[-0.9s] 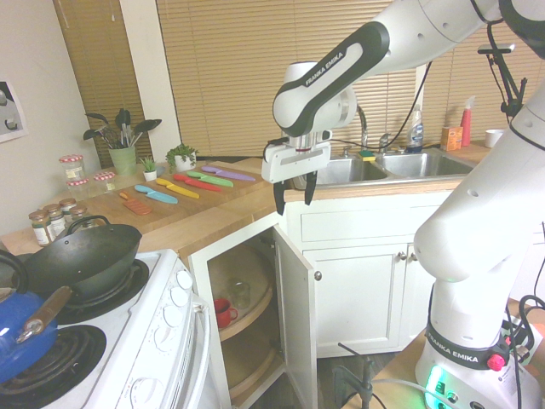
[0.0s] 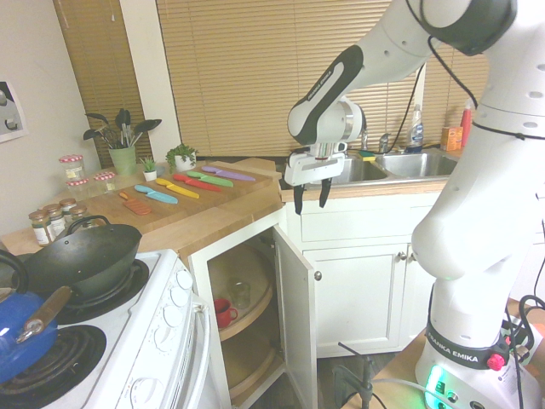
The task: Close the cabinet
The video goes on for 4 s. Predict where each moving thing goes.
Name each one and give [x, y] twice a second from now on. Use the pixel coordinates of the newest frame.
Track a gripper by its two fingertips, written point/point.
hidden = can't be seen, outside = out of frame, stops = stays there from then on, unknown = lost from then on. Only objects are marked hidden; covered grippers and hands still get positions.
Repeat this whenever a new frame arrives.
robot gripper: [298, 214]/[322, 207] [304, 223]/[326, 218] [301, 241]/[322, 236] [298, 249]/[317, 244] [301, 250]/[318, 245] [305, 251]/[317, 246] [308, 256]/[313, 253] [305, 260]/[307, 258] [293, 265]/[294, 264]

